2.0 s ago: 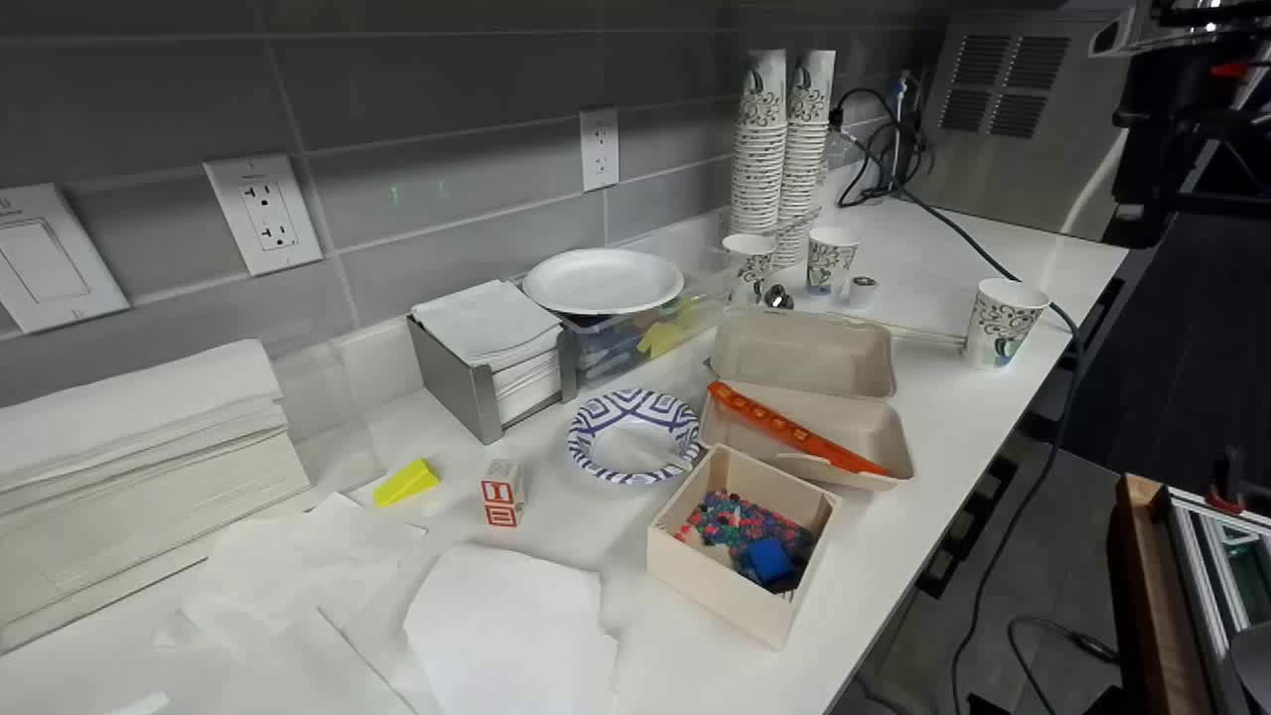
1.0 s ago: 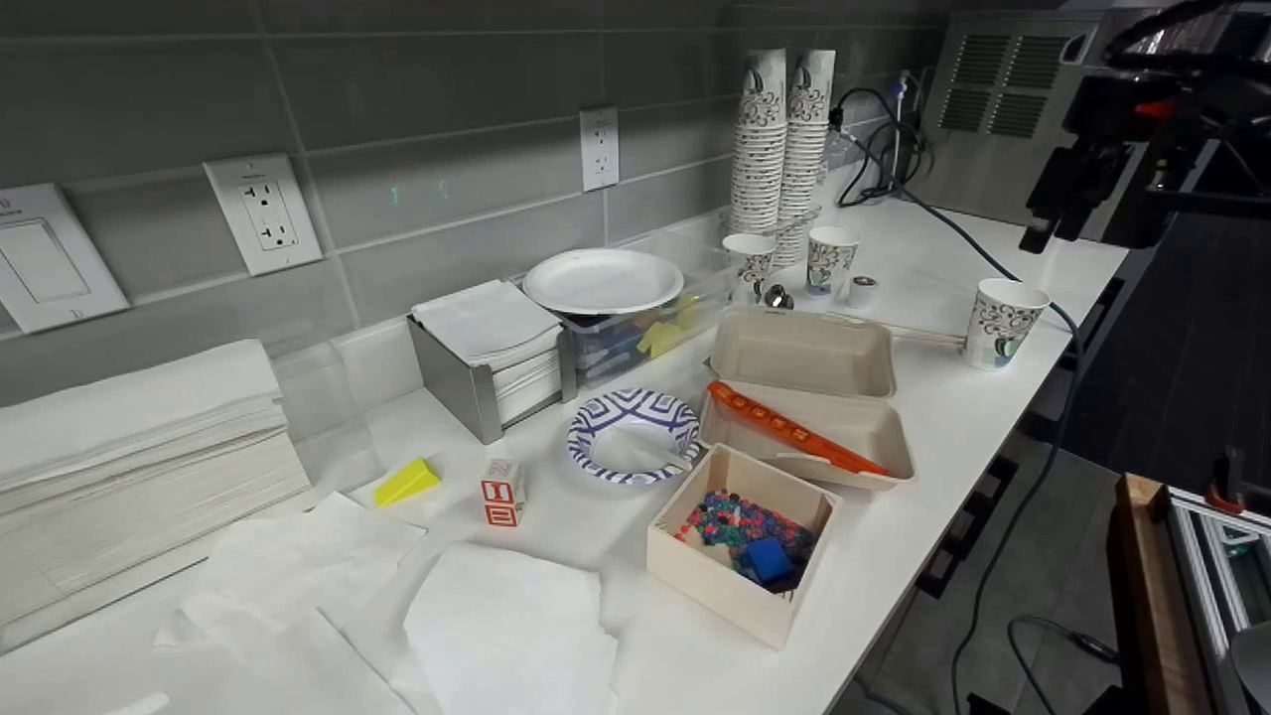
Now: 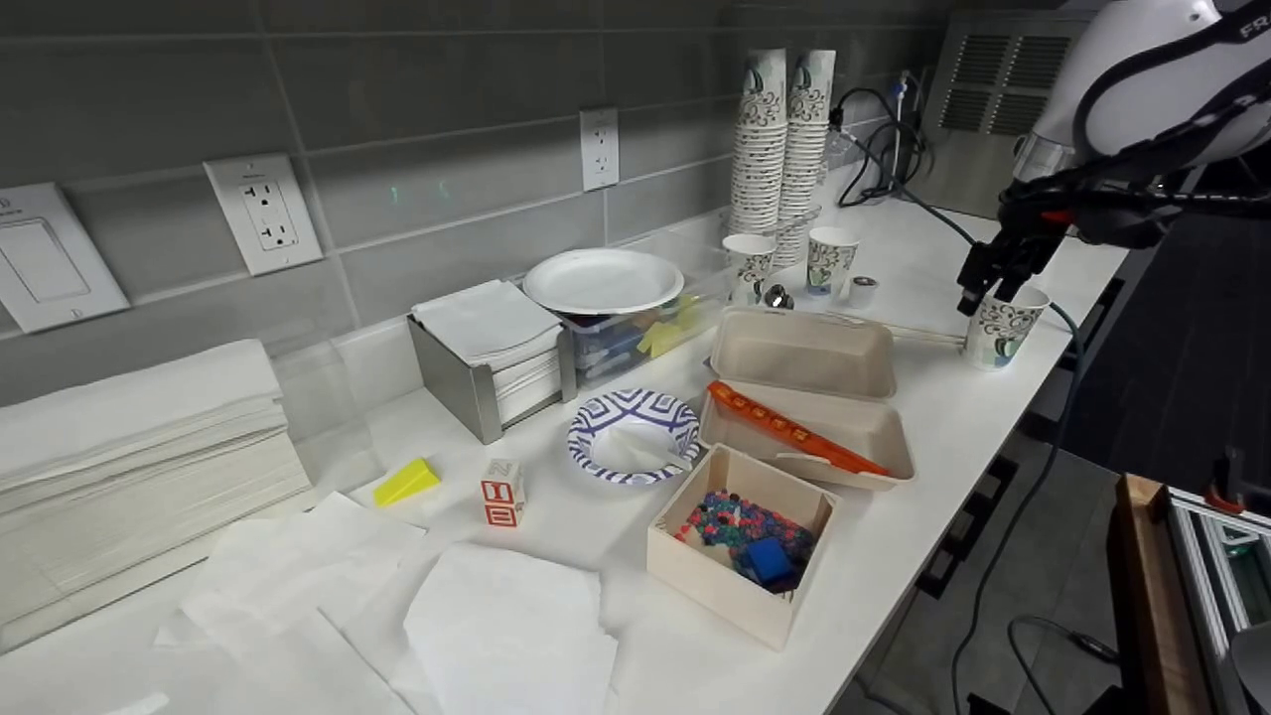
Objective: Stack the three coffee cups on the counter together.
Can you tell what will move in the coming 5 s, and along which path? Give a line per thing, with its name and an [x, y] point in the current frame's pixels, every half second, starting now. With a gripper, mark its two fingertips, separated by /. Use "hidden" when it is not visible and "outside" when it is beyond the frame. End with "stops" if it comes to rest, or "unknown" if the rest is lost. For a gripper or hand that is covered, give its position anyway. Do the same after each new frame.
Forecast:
patterned paper coffee cup: [1003, 324] [1011, 310] [1020, 296] [962, 242] [919, 212] [906, 209] [858, 197] [837, 200] [833, 203] [838, 216] [826, 254]
gripper: [1001, 299]/[966, 312] [986, 319]/[975, 323] [998, 297]/[997, 297] [946, 242]/[946, 243] [902, 210]/[901, 211] [891, 209]/[890, 209] [842, 194]/[841, 194] [820, 201]/[819, 201] [817, 207]/[817, 207] [825, 210]/[824, 211] [831, 215]/[811, 223]

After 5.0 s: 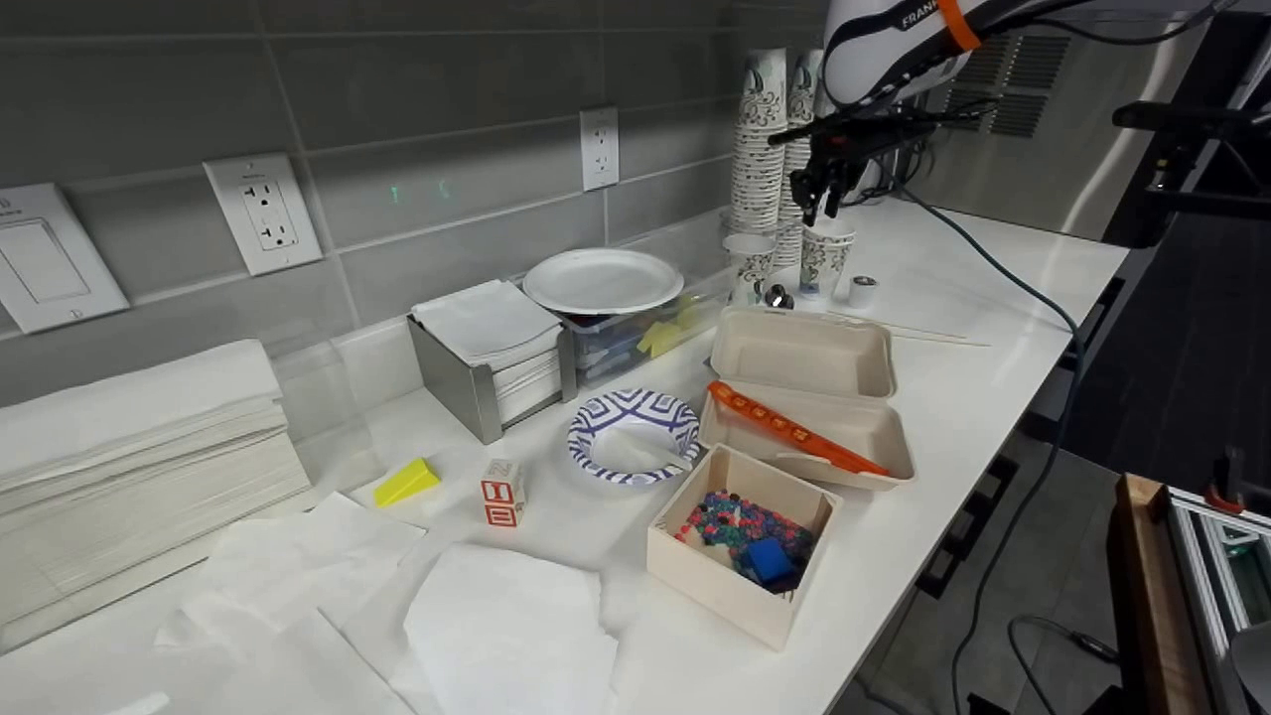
patterned paper coffee cup: [826, 254] [826, 256] [826, 256] [828, 255] [834, 241] [835, 209] [818, 193] [790, 199] [779, 204] [767, 210] [760, 226]
patterned paper coffee cup: [824, 262] [824, 262] [824, 262] [826, 262] [831, 249] [831, 216] [814, 201] [787, 206] [775, 212] [763, 218] [758, 234]
gripper: [831, 215]/[811, 223] [839, 225]/[801, 241] [831, 246]/[805, 257] [821, 258]/[814, 261] [818, 247]/[816, 248] [823, 206]/[821, 207] [812, 183]/[810, 184] [778, 190]/[777, 191] [764, 199]/[763, 200] [763, 209]/[762, 210] [784, 198]/[770, 210]

